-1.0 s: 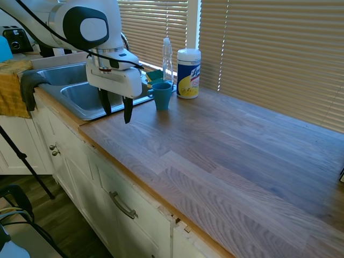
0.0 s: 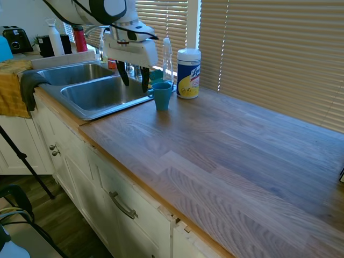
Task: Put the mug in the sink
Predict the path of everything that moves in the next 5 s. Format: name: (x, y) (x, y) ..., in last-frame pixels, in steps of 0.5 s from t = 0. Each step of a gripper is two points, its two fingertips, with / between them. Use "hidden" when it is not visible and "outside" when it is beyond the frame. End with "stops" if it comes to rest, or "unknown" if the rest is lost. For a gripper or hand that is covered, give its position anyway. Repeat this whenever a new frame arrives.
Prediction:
teal mug: (161, 96) (161, 96) (161, 96) (161, 96) (160, 96) (158, 95) (149, 92) (136, 85) (123, 78) (119, 87) (121, 103)
gripper: (146, 90)/(129, 85) (157, 78)/(143, 73) (165, 88)/(151, 83) (164, 97)/(151, 92) (160, 98)/(151, 94) (156, 97)/(152, 95) (153, 93)/(153, 93) (134, 80)/(133, 80) (121, 71)/(121, 71) (116, 91)/(116, 91) (120, 106)/(120, 106)

